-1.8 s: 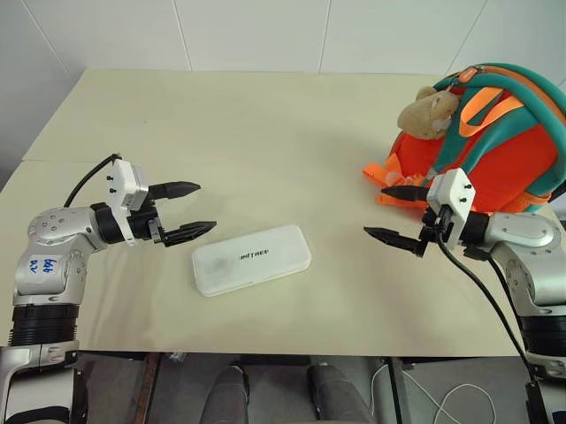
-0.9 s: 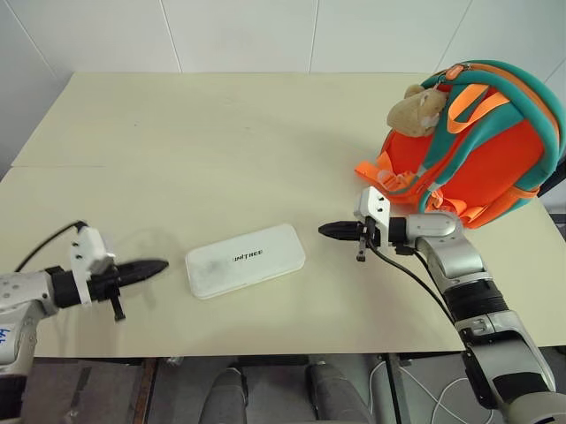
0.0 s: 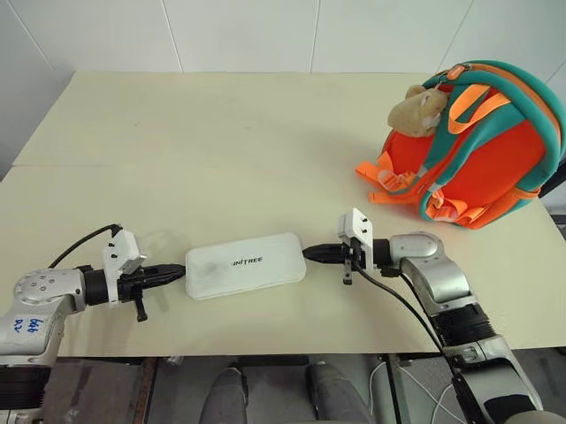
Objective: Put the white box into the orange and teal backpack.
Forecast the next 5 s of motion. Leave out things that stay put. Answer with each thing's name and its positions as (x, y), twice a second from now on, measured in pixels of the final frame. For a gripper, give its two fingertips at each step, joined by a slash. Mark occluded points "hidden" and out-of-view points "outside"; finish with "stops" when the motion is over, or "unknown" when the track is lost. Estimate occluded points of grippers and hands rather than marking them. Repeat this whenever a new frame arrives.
white plastic box: (246, 266) (262, 262) (277, 259) (286, 257) (286, 259) (286, 260) (271, 258) (271, 264) (276, 248) (278, 238) (269, 239)
orange and teal backpack: (474, 145) (478, 147) (482, 149) (485, 150) (485, 150) (485, 150) (487, 152) (491, 156) (490, 154) (488, 152) (481, 148)
beige plush zipper charm: (417, 112) (421, 114) (426, 116) (429, 117) (429, 117) (429, 117) (432, 119) (437, 121) (436, 120) (434, 118) (427, 113)
left gripper: (186, 269)/(186, 271) (203, 261)/(203, 264) (220, 254)/(220, 257) (229, 250)/(229, 252) (226, 251)/(222, 251) (231, 250)/(225, 251) (244, 251)/(238, 254) (252, 264)/(248, 265) (259, 251)/(255, 253) (262, 247)/(258, 249) (256, 252)/(251, 254)
right gripper: (302, 252)/(302, 254) (318, 253)/(318, 256) (333, 255)/(333, 258) (343, 256)/(342, 262) (345, 254)/(343, 279) (344, 253)/(341, 290) (328, 250)/(323, 288) (326, 250)/(319, 289) (397, 217)/(373, 249) (458, 183)/(421, 208) (442, 160)/(418, 173)

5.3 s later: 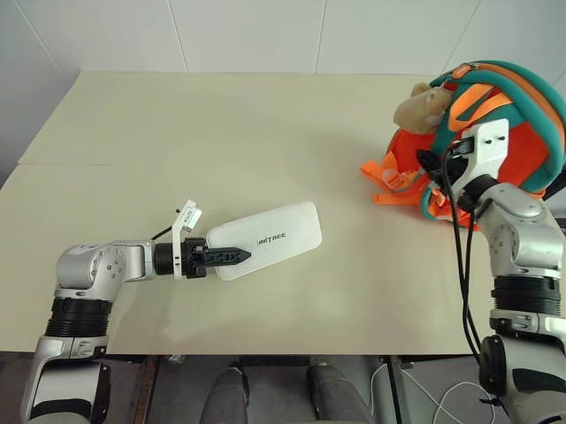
white plastic box: (264, 240) (224, 225) (216, 207) (229, 184) (248, 166) (296, 167) hidden hidden hidden hidden hidden
orange and teal backpack: (478, 146) (399, 166) (376, 181) (376, 183) (375, 182) (375, 176) (375, 172) (374, 172) (375, 173) (368, 176) (351, 174)
beige plush zipper charm: (423, 110) (325, 158) (311, 187) (317, 194) (321, 198) (311, 186) (306, 174) (301, 167) (300, 166) (274, 166) (230, 195)
left gripper: (252, 254)/(248, 256) (215, 243)/(209, 241) (207, 230)/(198, 222) (214, 215)/(204, 201) (228, 199)/(218, 181) (266, 185)/(266, 168) (294, 164)/(298, 174) (284, 142)/(289, 188) (273, 151)/(280, 200) (264, 140)/(278, 170) (220, 180)/(234, 194)
right gripper: (433, 146)/(417, 153) (348, 203)/(338, 210) (343, 231)/(335, 238) (353, 232)/(346, 238) (361, 230)/(354, 236) (357, 221)/(350, 226) (352, 215)/(345, 219) (349, 215)/(342, 220) (349, 215)/(342, 219) (347, 221)/(340, 225) (348, 223)/(341, 227)

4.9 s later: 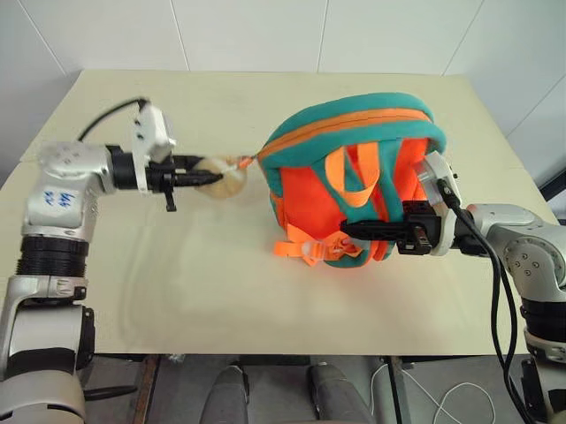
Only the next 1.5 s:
orange and teal backpack: (352, 175) (359, 175) (370, 175) (370, 175)
beige plush zipper charm: (220, 177) (244, 198) (261, 201) (263, 206)
left gripper: (210, 160)/(224, 177) (218, 187)/(232, 210) (214, 195)/(229, 230) (211, 199)/(226, 238)
right gripper: (347, 223)/(340, 228) (380, 214)/(365, 228) (419, 203)/(396, 230) (444, 194)/(414, 225)

